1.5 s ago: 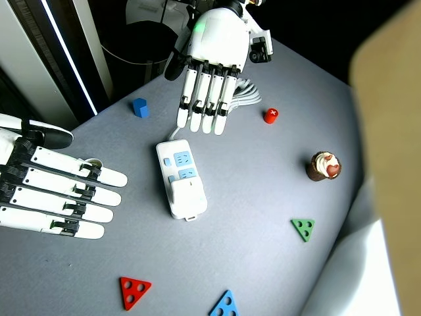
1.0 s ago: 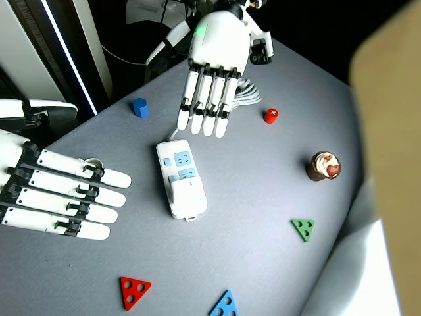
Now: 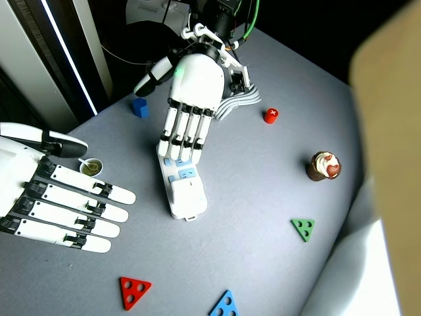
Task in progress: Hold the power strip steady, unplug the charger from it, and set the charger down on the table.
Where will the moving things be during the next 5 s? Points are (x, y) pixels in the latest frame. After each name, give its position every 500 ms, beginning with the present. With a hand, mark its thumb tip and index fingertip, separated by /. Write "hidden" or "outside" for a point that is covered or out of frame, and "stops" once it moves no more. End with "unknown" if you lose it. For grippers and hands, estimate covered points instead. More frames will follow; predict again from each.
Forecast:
left robot hand: (86, 149)/(134, 198) (87, 158)/(137, 195) (88, 167)/(141, 192) (106, 172)/(153, 208) (132, 174)/(174, 212) (148, 177)/(188, 217) (162, 175)/(201, 216) (173, 174)/(212, 215) (182, 174)/(220, 216) (186, 176)/(222, 217) (189, 178)/(224, 219)
right robot hand: (137, 93)/(162, 155) (138, 100)/(162, 160) (139, 107)/(162, 166) (138, 108)/(161, 167) stops

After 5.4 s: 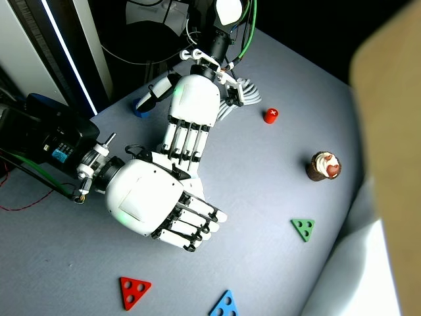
white charger: (185, 196) (185, 196) (184, 196) (185, 194) (187, 192) hidden hidden hidden hidden hidden (106, 250)
left robot hand: (190, 178)/(226, 219) (188, 179)/(209, 213) (187, 180)/(199, 209) (188, 179)/(201, 208) (190, 175)/(204, 205) (191, 170)/(205, 199) (191, 166)/(207, 194) (189, 171)/(207, 201) (162, 183)/(182, 213) (120, 214)/(144, 241) (109, 229)/(132, 247)

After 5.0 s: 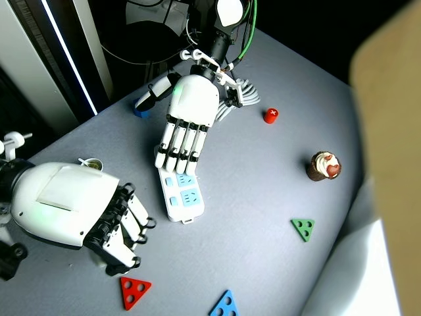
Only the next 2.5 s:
white charger: (106, 250) (105, 270) (103, 288) (102, 290) stops
left robot hand: (109, 229)/(132, 247) (105, 245)/(149, 245) (105, 197)/(178, 216) (95, 161)/(167, 176) (78, 168)/(132, 203) (74, 149)/(128, 181)
right robot hand: (138, 109)/(159, 167) (137, 109)/(159, 167) (137, 109)/(159, 167) (137, 107)/(158, 166) (136, 98)/(160, 163) (134, 90)/(162, 160)

